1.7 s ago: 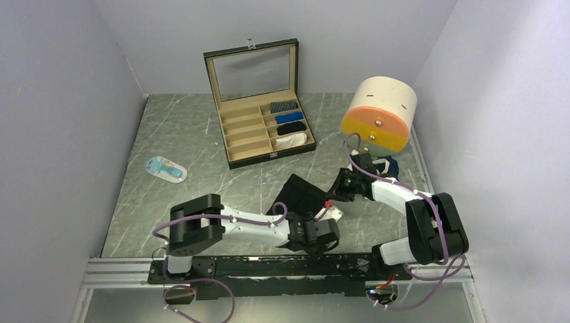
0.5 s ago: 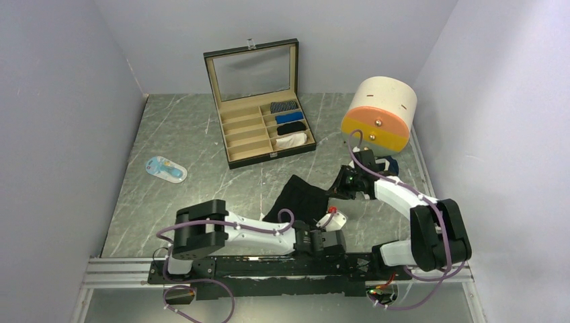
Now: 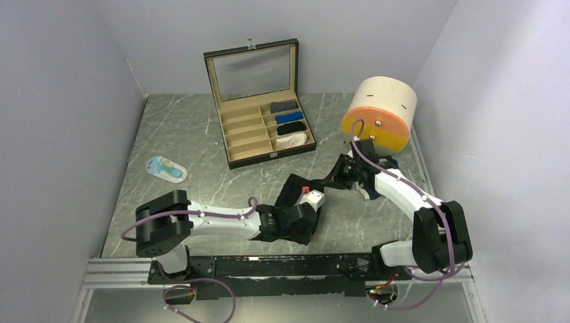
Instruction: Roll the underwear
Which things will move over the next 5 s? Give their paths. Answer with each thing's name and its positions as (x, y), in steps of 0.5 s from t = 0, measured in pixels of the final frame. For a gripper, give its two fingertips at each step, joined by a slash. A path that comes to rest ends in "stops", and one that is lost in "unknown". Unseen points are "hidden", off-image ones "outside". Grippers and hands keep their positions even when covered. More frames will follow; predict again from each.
robot's left gripper: (311, 235)/(311, 235) (297, 227)/(297, 227) (281, 217)/(281, 217) (270, 219)/(271, 219) (269, 221)/(269, 221) (268, 221)/(269, 221) (261, 219)/(272, 221) (250, 211)/(266, 213) (241, 210)/(261, 213) (232, 208)/(255, 209) (221, 206)/(245, 203)
robot's right gripper: (323, 183)/(324, 183) (308, 178)/(309, 179) (297, 177)/(298, 177) (295, 177)/(295, 177) (291, 174)/(295, 176) (290, 169)/(296, 171) (296, 184)/(300, 185) (293, 181)/(299, 182) (290, 199)/(295, 200) (287, 196)/(299, 197) (289, 236)/(302, 238)

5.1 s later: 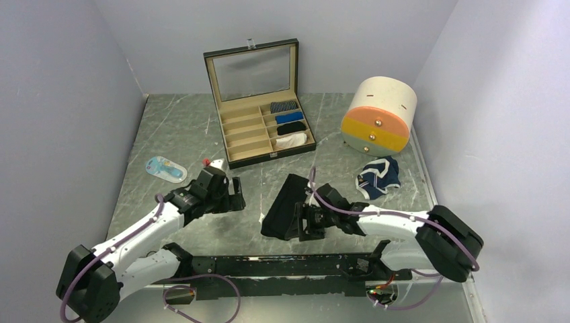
black underwear: (286, 206) (285, 206) (283, 205) (280, 205) (277, 204) (280, 208) (283, 212) (281, 216) (276, 218) stops
robot's left gripper: (221, 206)/(244, 203) (207, 205)/(230, 196) (205, 207)/(226, 195) (225, 220)/(244, 210) (226, 220)/(245, 210) (226, 221)/(245, 212) (233, 221)/(252, 214) (249, 227)/(267, 220) (256, 211)/(274, 201) (256, 191)/(274, 183) (243, 201)/(260, 196)
robot's right gripper: (286, 237)/(299, 239) (247, 236)/(261, 236) (240, 235)/(254, 229) (264, 181)/(282, 177) (264, 184)/(280, 177) (281, 193)/(297, 187) (294, 209)/(311, 206) (294, 225)/(309, 225) (283, 234)/(297, 236) (276, 227)/(288, 232) (281, 206)/(293, 209)

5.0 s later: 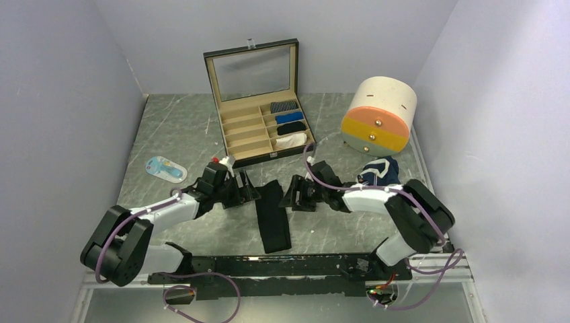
black underwear: (273, 217) (273, 216) (272, 209) (272, 200) stops
robot's left gripper: (243, 202)/(260, 196) (255, 197)/(262, 195) (264, 187)/(266, 186) (257, 177)/(266, 174) (235, 197)/(253, 192) (228, 214)/(246, 209) (229, 221)/(247, 215) (238, 222)/(252, 217) (251, 225)/(262, 222) (258, 225)/(265, 222) (261, 224)/(267, 221)
robot's right gripper: (280, 205)/(292, 208) (279, 197)/(284, 198) (279, 190)/(281, 191) (282, 178)/(288, 182) (285, 203)/(297, 207) (279, 224)/(291, 230) (278, 222)/(285, 226) stops

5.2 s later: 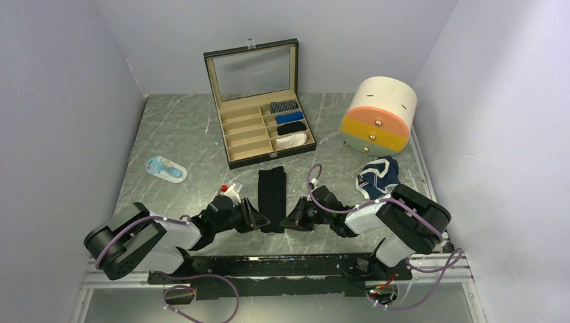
robot's left gripper: (264, 224)/(269, 222) (261, 225)/(268, 222) (261, 226)/(266, 224) (264, 225)/(264, 225) (260, 226)/(260, 226) (257, 227)/(258, 227) (256, 228)/(256, 228) (256, 228)/(257, 227) (256, 228)/(257, 227) (248, 228)/(259, 224) (234, 229)/(248, 224)
robot's right gripper: (281, 225)/(282, 225) (281, 225)/(282, 225) (281, 225)/(282, 225) (274, 221)/(283, 223) (273, 217)/(282, 203) (277, 241)/(273, 226) (277, 237)/(272, 224) (274, 235)/(271, 227) (272, 229)/(271, 228) (269, 229)/(269, 229) (267, 236)/(267, 236)

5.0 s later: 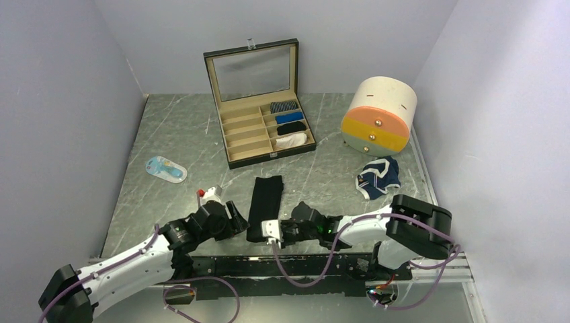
robot's left gripper: (234, 229)/(248, 224) (242, 231)/(254, 225) (249, 237)/(257, 230) (252, 238)/(253, 237) (252, 238)/(253, 236) (252, 238)/(253, 236) (252, 237)/(253, 236) (252, 237)/(253, 236) (248, 238)/(255, 231) (231, 234)/(246, 225) (228, 230)/(244, 223)
robot's right gripper: (267, 236)/(267, 235) (267, 238)/(267, 237) (267, 237)/(267, 237) (269, 250)/(268, 237) (272, 245)/(269, 233) (269, 243)/(265, 234) (268, 250)/(262, 235) (268, 243)/(267, 239) (267, 239)/(267, 238) (266, 242)/(266, 242) (269, 234)/(269, 234)

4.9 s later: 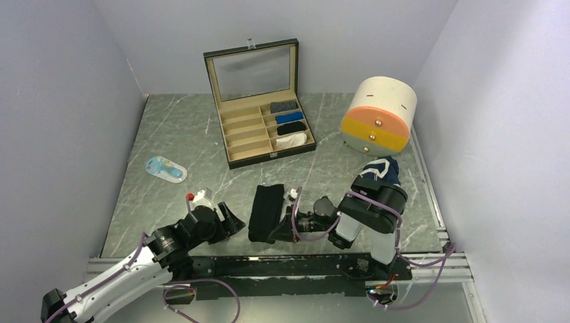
robot's left gripper: (228, 230)/(244, 223) (233, 224)/(248, 221) (241, 227)/(255, 228) (248, 224)/(257, 223) (248, 223)/(253, 222) (249, 222)/(254, 222) (249, 223)/(254, 222) (249, 223)/(254, 223) (249, 223)/(255, 223) (247, 223)/(260, 221) (244, 230)/(256, 221)
robot's right gripper: (268, 236)/(268, 236) (270, 228)/(270, 228) (270, 227)/(270, 227) (270, 227)/(271, 227) (266, 219)/(277, 214) (276, 199)/(289, 186) (266, 237)/(265, 222) (267, 236)/(264, 226) (267, 233)/(266, 225) (266, 229)/(266, 228) (263, 231)/(263, 230)

